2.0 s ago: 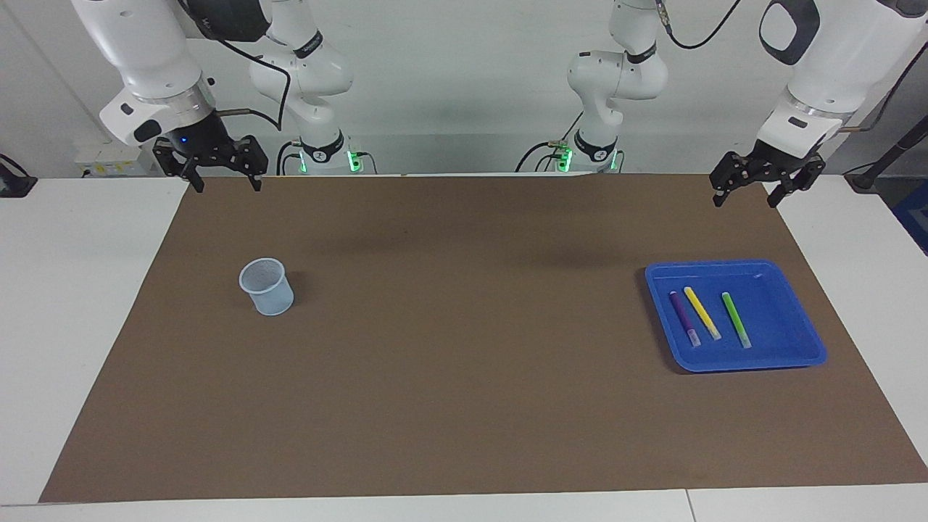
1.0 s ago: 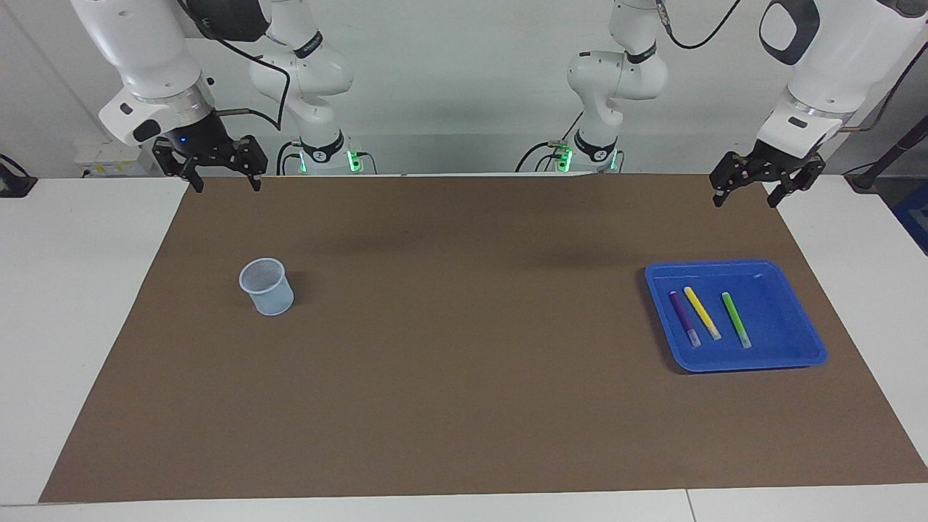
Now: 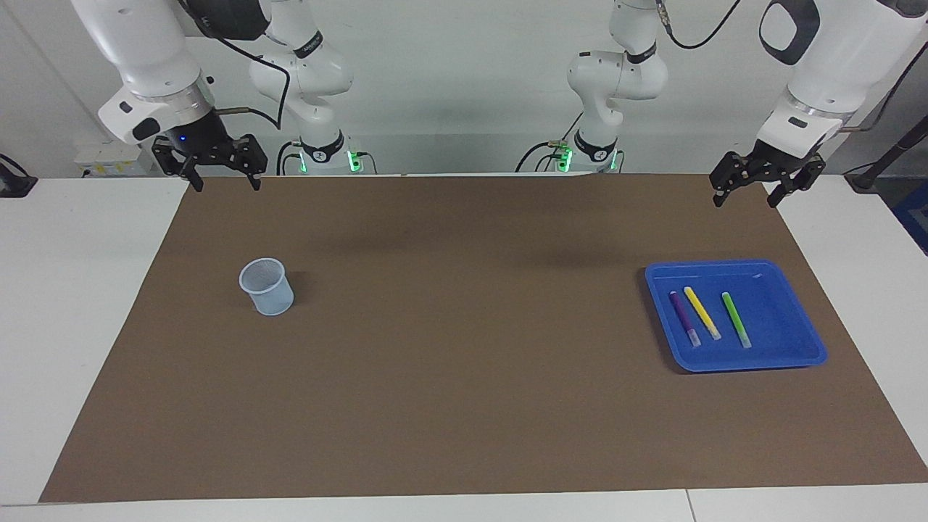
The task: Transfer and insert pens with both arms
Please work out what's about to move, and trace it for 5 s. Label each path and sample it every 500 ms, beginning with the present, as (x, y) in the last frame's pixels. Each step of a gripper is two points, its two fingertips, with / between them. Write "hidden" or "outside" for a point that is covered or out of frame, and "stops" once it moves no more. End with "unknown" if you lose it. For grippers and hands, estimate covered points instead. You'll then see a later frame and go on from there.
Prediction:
robot's left gripper: (721, 202)/(772, 202) (721, 202)/(772, 202) (722, 199)/(773, 199) (722, 194)/(772, 194) (724, 198)/(775, 198) (723, 227)/(771, 226) (720, 258)/(763, 254) (707, 279)/(744, 273) (693, 299)/(727, 291) (689, 307)/(720, 300) (688, 313)/(715, 307)

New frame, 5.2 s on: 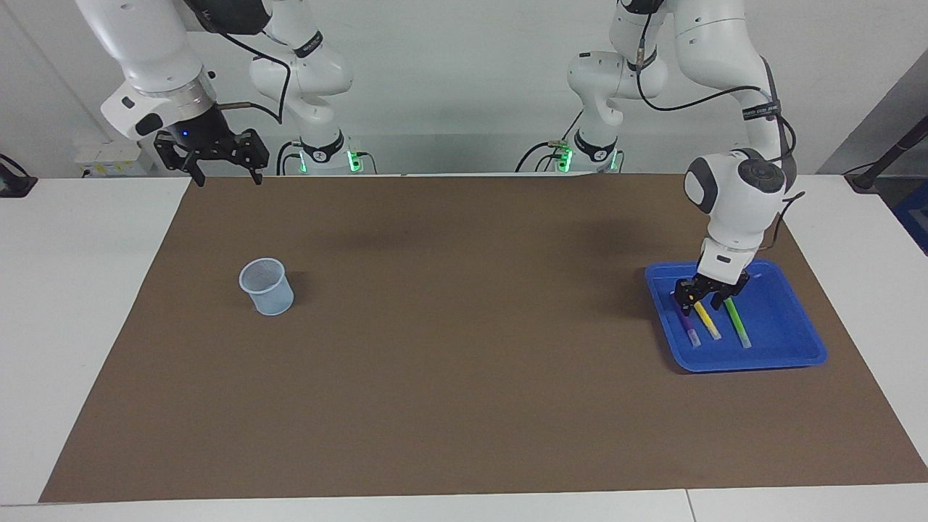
robot's left gripper: (687, 316)/(714, 310) (684, 322)/(711, 316) (681, 324)/(709, 318) (677, 325)/(705, 319) (675, 327)/(700, 321) (675, 327)/(699, 322) (678, 327)/(696, 323) stops
robot's right gripper: (207, 180)/(261, 178) (212, 179)/(266, 176) (217, 186)/(270, 182) (220, 187)/(273, 183) (224, 187)/(276, 182) (230, 187)/(282, 183) stops

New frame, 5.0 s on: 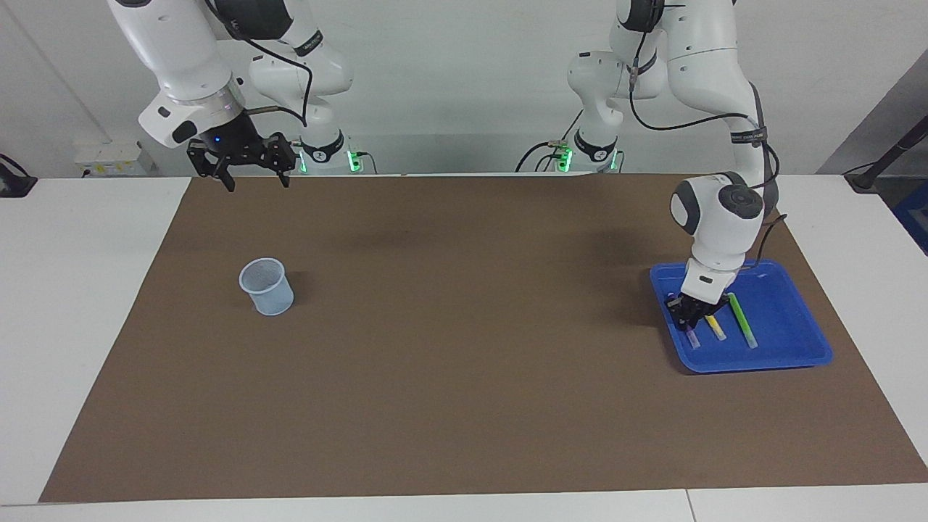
purple pen: (684, 320) (684, 320) (684, 321) (684, 322) (684, 321) (683, 313) (685, 302) (692, 269) (699, 248) (704, 237) (707, 234)
robot's left gripper: (685, 327)/(691, 326) (685, 327)/(691, 326) (685, 329)/(692, 327) (685, 328)/(692, 327) (685, 327)/(692, 325) (683, 319)/(690, 318) (686, 303)/(693, 301) (691, 274)/(698, 273) (700, 254)/(707, 252) (710, 244)/(715, 241) (718, 240)/(718, 235)

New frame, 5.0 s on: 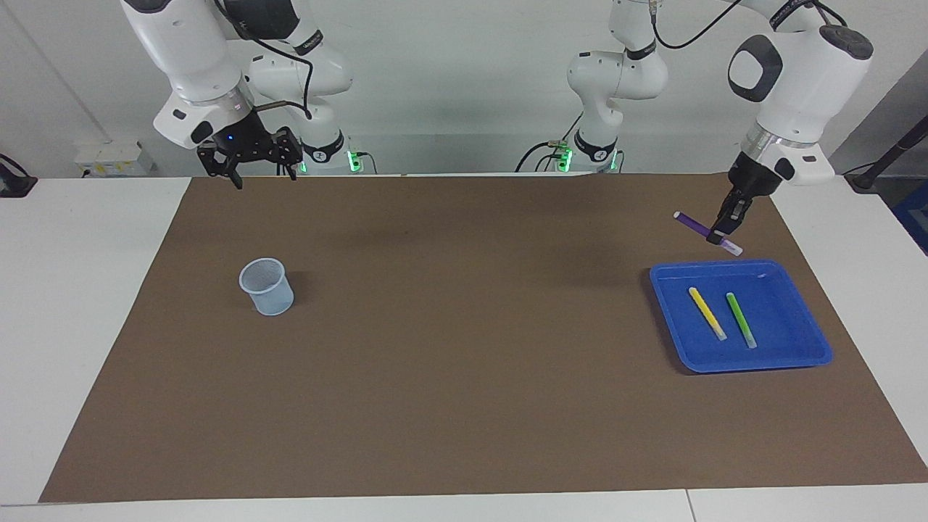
purple pen: (708, 233) (718, 227) (696, 225) (633, 220) (567, 202) (536, 184) (531, 178) (531, 176) stops
robot's left gripper: (719, 240)/(719, 235) (734, 231)/(732, 226) (691, 233)/(689, 228) (618, 226)/(617, 221) (566, 207)/(566, 202) (543, 192)/(542, 186) (539, 186)/(539, 181) (538, 183)/(538, 177) stops
robot's right gripper: (247, 184)/(296, 175) (275, 180)/(317, 173) (309, 185)/(345, 182) (365, 184)/(395, 183) (408, 177)/(438, 177) (440, 181)/(468, 184) (468, 167)/(497, 170) (480, 162)/(508, 164) (486, 169)/(514, 173) (491, 165)/(519, 170) (494, 164)/(519, 169)

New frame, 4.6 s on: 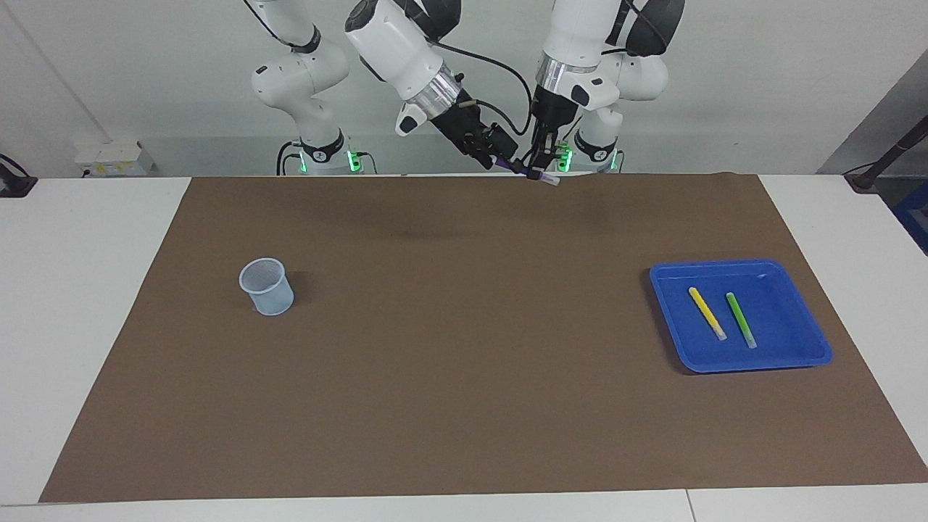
robot's left gripper: (533, 179)/(533, 173) (533, 178)/(533, 173) (533, 178)/(532, 173) (532, 178)/(532, 173) (529, 176)/(529, 171) (530, 176)/(530, 170) (530, 175)/(530, 169) (529, 174)/(529, 169) (529, 174)/(529, 169) (526, 176)/(526, 164) (526, 178)/(526, 155)

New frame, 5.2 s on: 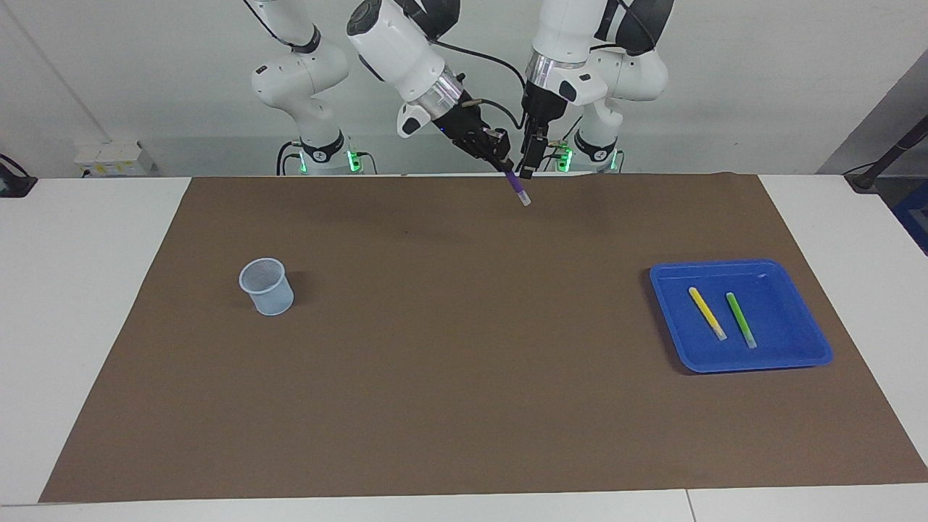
purple pen: (512, 178) (481, 188) (401, 209) (277, 226) (249, 249) (247, 261) (254, 272) (258, 277) (271, 281) stops
robot's left gripper: (526, 178)/(526, 155) (527, 176)/(534, 154) (586, 181)/(609, 165) (673, 183)/(708, 175) (711, 176)/(749, 173) (714, 176)/(752, 172) (714, 175)/(753, 171) (714, 176)/(752, 172) (714, 194)/(752, 189) (711, 231)/(745, 225) (714, 267)/(744, 259)
robot's right gripper: (502, 168)/(509, 168) (446, 190)/(453, 189) (362, 203)/(370, 202) (264, 216)/(273, 214) (234, 240)/(244, 237) (238, 251)/(247, 248) (243, 262)/(251, 258) (235, 265)/(256, 258) (229, 252)/(257, 242) (246, 213)/(277, 203) (281, 192)/(324, 182)

